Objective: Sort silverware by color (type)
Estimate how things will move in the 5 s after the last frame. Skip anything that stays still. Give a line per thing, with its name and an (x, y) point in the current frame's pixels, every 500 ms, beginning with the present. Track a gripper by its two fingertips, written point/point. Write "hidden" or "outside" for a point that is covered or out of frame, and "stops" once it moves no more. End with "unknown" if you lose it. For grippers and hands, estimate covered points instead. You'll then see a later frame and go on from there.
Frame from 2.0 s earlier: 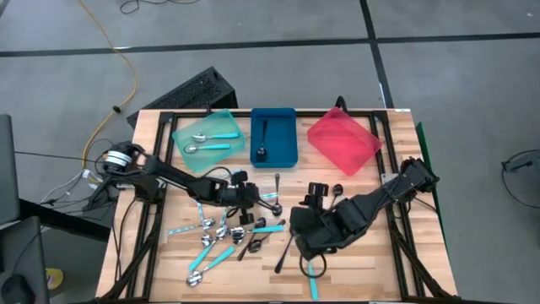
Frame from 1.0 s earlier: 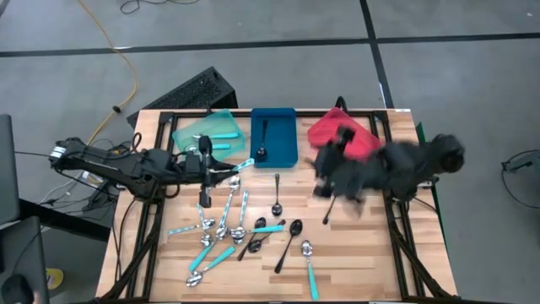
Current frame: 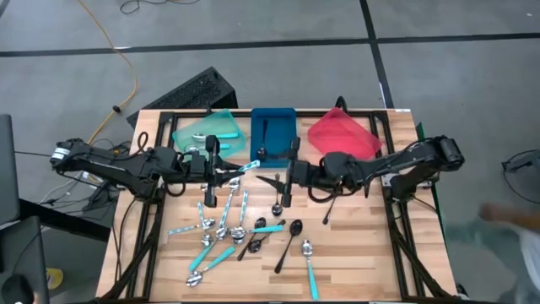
spoon with patterned blue-white handle: (236, 172) (244, 175) (250, 177) (250, 177) (256, 170) (278, 149) hidden (343, 138) (342, 139) stops
robot's left gripper: (244, 169)/(244, 170) (253, 174)/(253, 175) (258, 175)/(258, 177) (258, 176)/(258, 177) (254, 163)/(256, 174) (240, 152)/(244, 165) (237, 151)/(242, 165) (236, 150)/(241, 164) (236, 150)/(241, 163) (234, 149)/(239, 162) (235, 162)/(238, 175)
robot's right gripper: (257, 178)/(260, 158) (257, 183)/(259, 160) (257, 179)/(259, 162) (257, 174)/(258, 170) (260, 172)/(261, 168) (288, 136)/(291, 133) (326, 121)/(329, 120) (338, 124)/(340, 122) (335, 132)/(337, 130) (331, 136)/(334, 133) (328, 131)/(332, 127)

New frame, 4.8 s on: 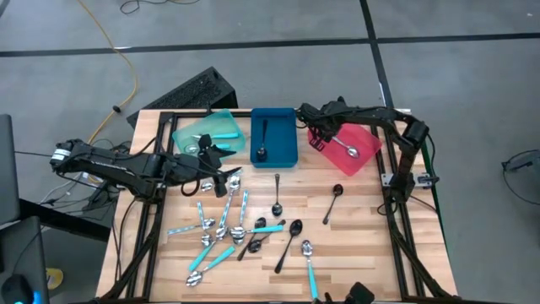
spoon with patterned blue-white handle: (192, 227) (192, 227) (192, 227) (192, 227) (192, 227) (192, 227) (195, 225) (205, 220) (220, 212) (235, 205) (229, 195)
spoon with patterned blue-white handle: (203, 224) (203, 224) (203, 224) (203, 224) (203, 224) (203, 224) (206, 224) (211, 225) (205, 230) (199, 236) (199, 236)
robot's left gripper: (236, 153)/(240, 167) (229, 185)/(229, 198) (206, 212)/(207, 224) (194, 217)/(196, 228) (192, 217)/(194, 228) (189, 217)/(192, 227) (191, 222)/(191, 222) (207, 219)/(207, 219) (218, 200)/(218, 200) (245, 203)/(245, 203) (244, 192)/(244, 192)
robot's right gripper: (329, 136)/(332, 132) (327, 126)/(332, 122) (322, 138)/(326, 133) (315, 150)/(319, 144) (311, 155)/(315, 149) (312, 155)/(315, 149) (311, 155)/(315, 149) (307, 153)/(311, 148) (294, 155)/(298, 150) (277, 165)/(280, 158) (260, 178)/(262, 171)

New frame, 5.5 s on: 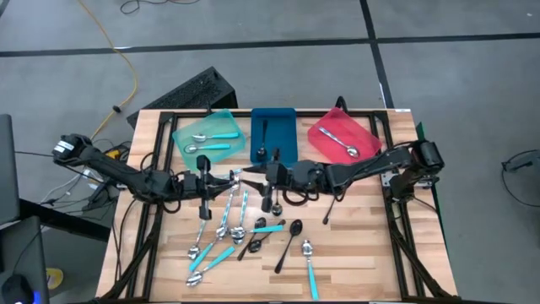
spoon with patterned blue-white handle: (224, 184) (227, 183) (231, 181) (236, 181) (239, 178) (246, 170) (274, 146) hidden (337, 144) stops
robot's left gripper: (234, 184)/(234, 184) (235, 179)/(235, 179) (241, 177)/(241, 177) (248, 178)/(248, 178) (249, 178)/(249, 178) (245, 166)/(248, 177) (238, 164)/(242, 174) (238, 166)/(242, 176) stops
robot's right gripper: (241, 181)/(243, 170) (238, 187)/(240, 170) (237, 183)/(239, 166) (238, 183)/(239, 168) (240, 173)/(240, 172) (242, 170)/(242, 168) (270, 139)/(270, 139) (313, 119)/(314, 119) (339, 131)/(339, 130) (335, 142)/(336, 141) (336, 145)/(337, 145)

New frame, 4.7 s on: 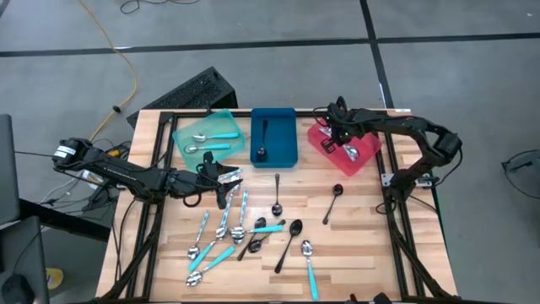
spoon with patterned blue-white handle: (229, 202) (229, 202) (229, 202) (229, 202) (229, 202) (229, 202) (230, 203) (231, 205) (231, 200) (230, 192) (229, 183)
robot's left gripper: (239, 169)/(242, 179) (239, 169)/(242, 179) (239, 169)/(242, 179) (236, 175)/(239, 185) (224, 181)/(228, 189) (225, 191)/(230, 199) (228, 192)/(233, 200) (232, 197)/(232, 198) (242, 196)/(242, 197) (241, 180)/(241, 180) (235, 182)/(235, 182)
robot's right gripper: (337, 142)/(338, 141) (336, 146)/(337, 145) (335, 146)/(338, 145) (333, 146)/(339, 142) (330, 138)/(336, 134) (327, 139)/(334, 135) (325, 141)/(332, 137) (325, 141)/(332, 137) (315, 140)/(321, 135) (291, 140)/(296, 134) (269, 169)/(271, 160)

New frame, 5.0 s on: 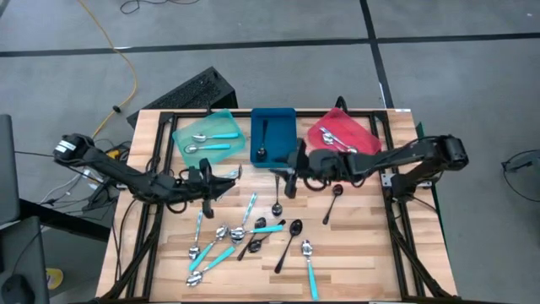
spoon with patterned blue-white handle: (229, 183) (231, 180) (233, 177) (234, 175) (236, 173) (242, 172) (249, 172) (250, 172) (254, 168) (278, 153) (302, 138)
robot's left gripper: (235, 182)/(235, 182) (236, 187)/(236, 187) (237, 171)/(237, 171) (238, 170)/(238, 170) (236, 166)/(236, 167) (248, 168)/(248, 168) (252, 168)/(252, 168) (253, 169)/(254, 169) (254, 170)/(256, 174) (244, 164)/(249, 171) (233, 163)/(238, 170)
robot's right gripper: (269, 169)/(271, 160) (268, 182)/(270, 173) (263, 170)/(268, 162) (260, 164)/(265, 157) (257, 159)/(265, 148) (257, 159)/(265, 148) (259, 160)/(268, 150) (263, 156)/(264, 156) (265, 157)/(265, 157) (268, 150)/(269, 150) (296, 120)/(296, 120)

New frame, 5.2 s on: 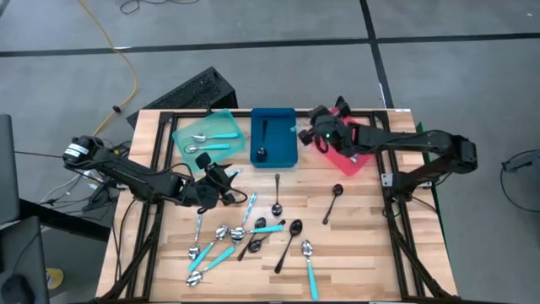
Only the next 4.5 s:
spoon with patterned blue-white handle: (312, 132) (325, 135) (337, 137) (342, 139) stops
robot's right gripper: (311, 112)/(312, 112) (329, 107)/(330, 106) (332, 118)/(333, 117) (335, 125)/(335, 124) (327, 126)/(328, 126) (322, 125)/(323, 124) (322, 125)/(322, 123) (321, 125)/(322, 123) (318, 122)/(319, 121) (324, 127)/(325, 126)

